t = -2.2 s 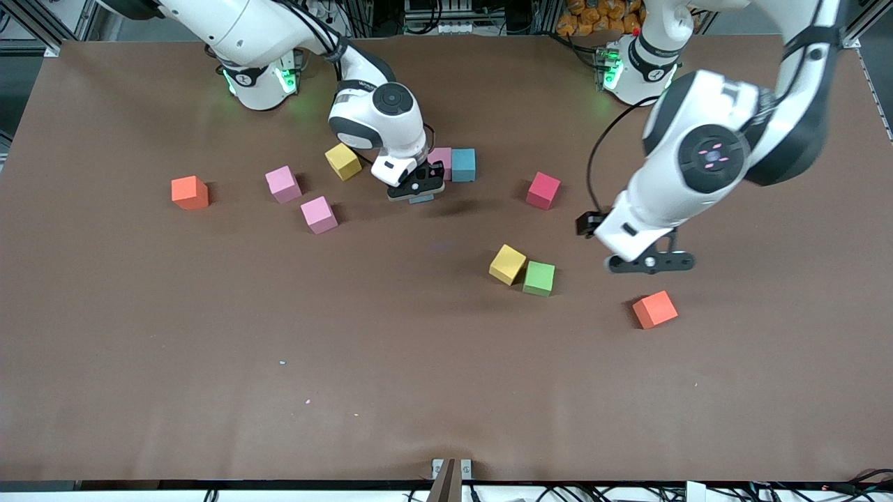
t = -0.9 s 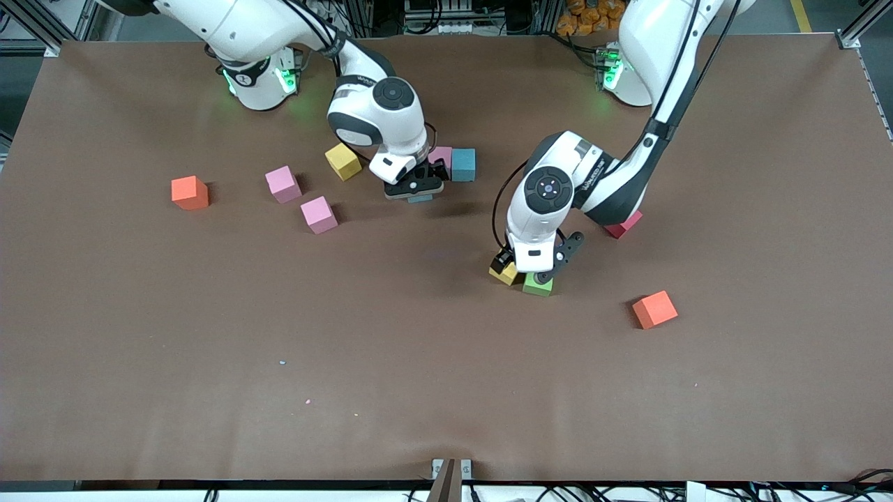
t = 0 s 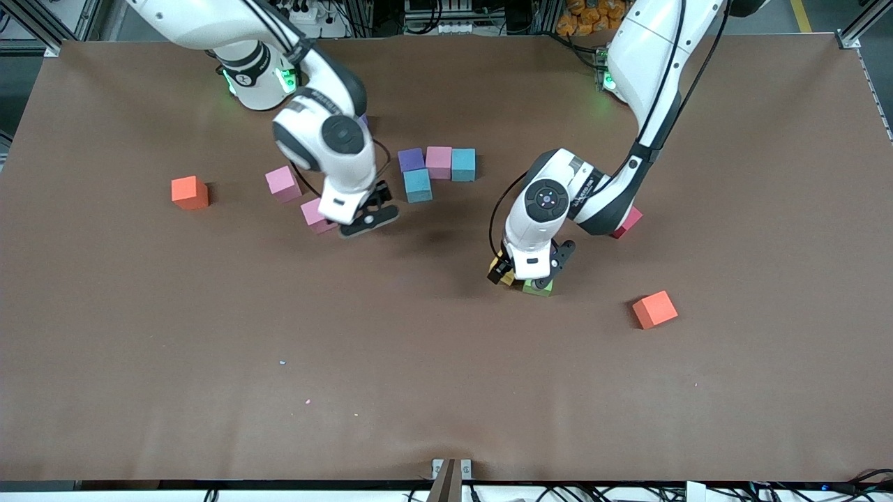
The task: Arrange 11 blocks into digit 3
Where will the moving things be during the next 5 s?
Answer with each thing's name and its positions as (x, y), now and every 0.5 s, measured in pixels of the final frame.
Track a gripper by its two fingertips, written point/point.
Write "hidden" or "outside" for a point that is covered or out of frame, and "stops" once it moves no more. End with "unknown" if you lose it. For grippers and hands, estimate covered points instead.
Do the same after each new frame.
pink block: (318, 215) (318, 215) (320, 216) (321, 216) (320, 214) (321, 214) (321, 217) (342, 220) (390, 219) (414, 219) (418, 217)
yellow block: (508, 265) (508, 267) (505, 269) (501, 271) (496, 274) (499, 274) (518, 266) (545, 257) (572, 254) (583, 252) (583, 252)
robot's left gripper: (498, 277)/(520, 249) (497, 279)/(518, 251) (498, 279)/(515, 256) (494, 281)/(508, 263) (488, 284)/(502, 266) (492, 283)/(507, 264) (511, 276)/(526, 256) (546, 266)/(567, 249) (571, 259)/(595, 246) stops
robot's right gripper: (341, 222)/(376, 208) (308, 225)/(342, 209) (292, 224)/(326, 211) (299, 220)/(332, 207) (305, 216)/(338, 203) (309, 214)/(335, 204) (309, 215)/(328, 207) (320, 223)/(341, 215) (376, 213)/(399, 208) (406, 213)/(427, 210) (406, 212)/(427, 210)

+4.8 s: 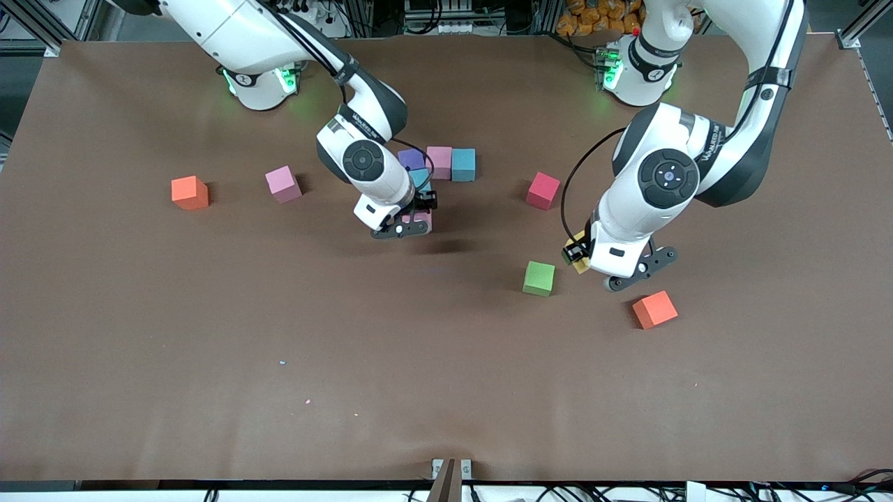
yellow block: (583, 252) (583, 251) (583, 250) (581, 249) (578, 248) (577, 248) (572, 246) stops
robot's left gripper: (575, 258)/(599, 245) (574, 257)/(599, 244) (574, 257)/(598, 243) (572, 256)/(597, 243) (569, 255)/(593, 242) (568, 255)/(593, 242) (563, 253)/(588, 241) stops

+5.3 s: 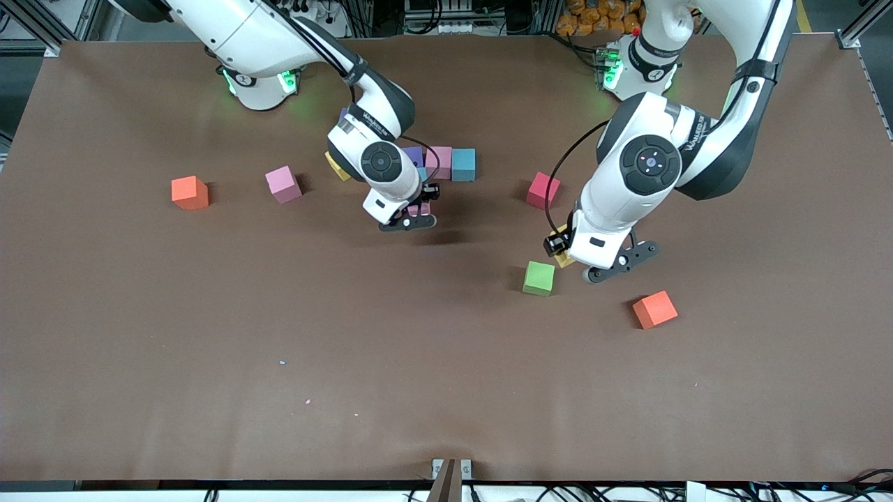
yellow block: (567, 245) (567, 245) (567, 245) (567, 245) (567, 245) (564, 244) (555, 241) (546, 238) (526, 232) (494, 220) (472, 214)
robot's left gripper: (557, 252)/(582, 240) (557, 252)/(582, 240) (557, 252)/(582, 240) (557, 252)/(582, 240) (557, 252)/(582, 240) (557, 252)/(582, 240) (556, 251)/(581, 239) (539, 245)/(562, 230) (522, 242)/(536, 221) (490, 233)/(496, 211) (466, 222)/(467, 200)
robot's right gripper: (406, 202)/(425, 200) (405, 202)/(424, 200) (404, 202)/(424, 200) (402, 202)/(421, 200) (401, 202)/(421, 200) (387, 205)/(421, 202) (390, 210)/(425, 207) (391, 209)/(428, 207) (346, 224)/(384, 224) (274, 244)/(312, 250) (268, 212)/(305, 212)

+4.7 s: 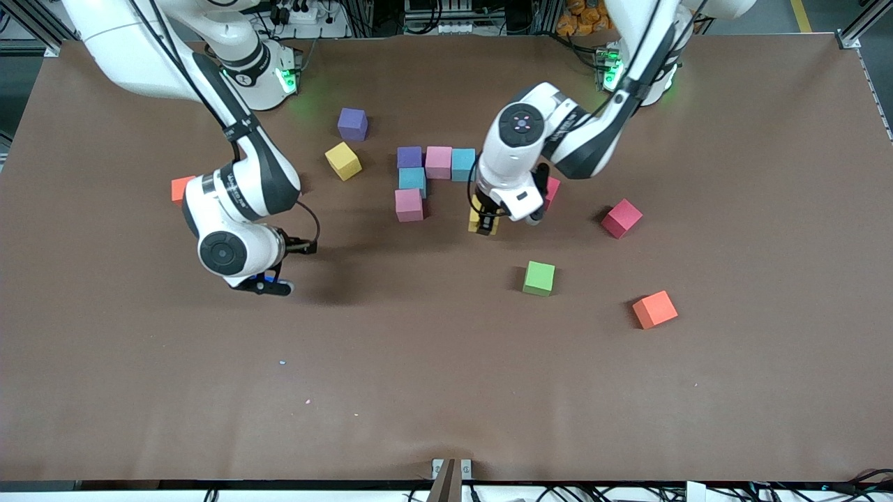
pink block: hidden hidden hidden (284, 184) (286, 184) (287, 182) (288, 180) (288, 181) (284, 196) (328, 225) (375, 229)
yellow block: (484, 215) (467, 213) (449, 212) (438, 210) stops
robot's left gripper: (482, 229)/(486, 206) (458, 222)/(459, 200) (441, 221)/(443, 199) (435, 221)/(437, 200) (435, 221)/(437, 200) (434, 220)/(436, 199) (434, 219)/(435, 199) (433, 224)/(437, 192) (431, 223)/(439, 191) (450, 231)/(462, 197) (495, 267)/(525, 242)
robot's right gripper: (269, 238)/(306, 243) (270, 200)/(307, 196) (269, 181)/(303, 174) (260, 175)/(294, 167) (262, 179)/(297, 171) (268, 180)/(302, 171) (273, 178)/(303, 170) (278, 178)/(299, 173) (271, 195)/(293, 191) (311, 224)/(333, 222) (366, 225)/(389, 226)

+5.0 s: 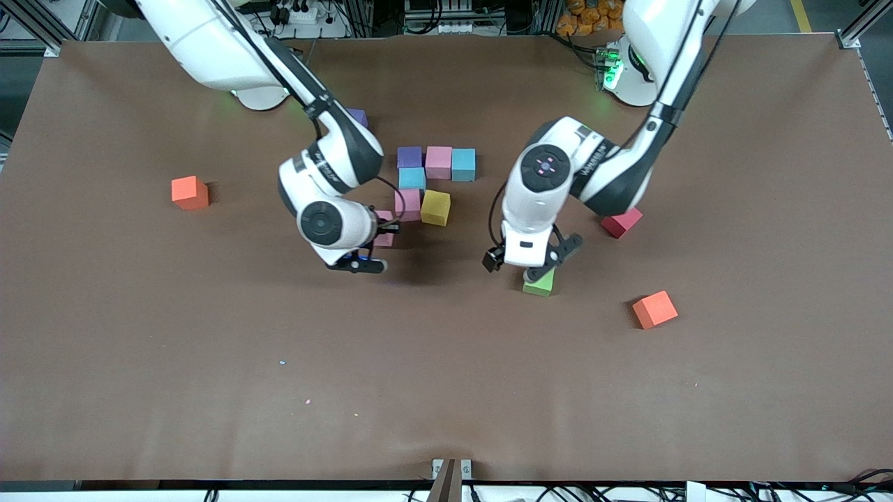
pink block: (378, 229) (387, 232) (397, 234) (406, 237) (406, 234) (407, 232) stops
green block: (539, 278) (539, 278) (540, 278) (541, 278) (539, 277) (543, 277) (546, 275) (545, 272) (540, 263) (529, 245) (509, 234)
robot's left gripper: (497, 268)/(528, 244) (527, 278)/(567, 273) (530, 283)/(569, 284) (517, 279)/(555, 284) (515, 276)/(551, 284) (521, 276)/(557, 285) (523, 275)/(560, 284) (526, 274)/(554, 281) (528, 266)/(547, 264) (522, 244)/(539, 235) (506, 236)/(517, 220)
robot's right gripper: (369, 225)/(391, 227) (385, 234)/(407, 236) (393, 235)/(414, 235) (396, 233)/(417, 233) (395, 228)/(417, 228) (396, 228)/(418, 228) (398, 229)/(420, 229) (399, 225)/(421, 225) (399, 224)/(421, 224) (393, 224)/(426, 224) (395, 231)/(430, 231)

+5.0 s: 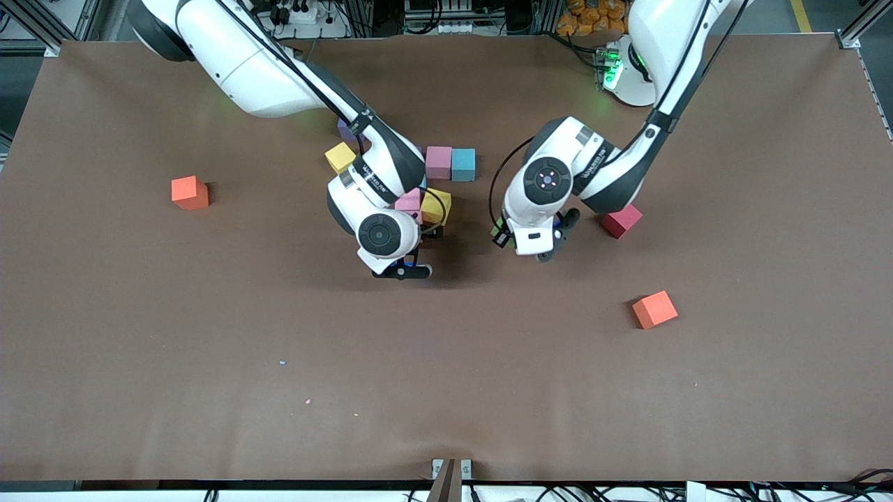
green block: (508, 233) (489, 231) (480, 222) (474, 217) (470, 216) (470, 216) (466, 213) stops
yellow block: (343, 160) (343, 160) hidden (343, 160) hidden hidden hidden hidden hidden (325, 220) (350, 236)
robot's left gripper: (504, 235)/(515, 220) (487, 236)/(491, 218) (479, 230)/(481, 212) (472, 225)/(474, 208) (468, 224)/(469, 206) (468, 225)/(467, 208) (465, 223)/(464, 205) stops
robot's right gripper: (395, 231)/(430, 231) (371, 230)/(409, 229) (344, 211)/(382, 208) (338, 174)/(372, 163) (333, 158)/(364, 144) (325, 165)/(355, 148) (326, 167)/(355, 150) (331, 166)/(348, 156) (311, 176)/(330, 167) (311, 214)/(330, 207) (341, 250)/(361, 247)

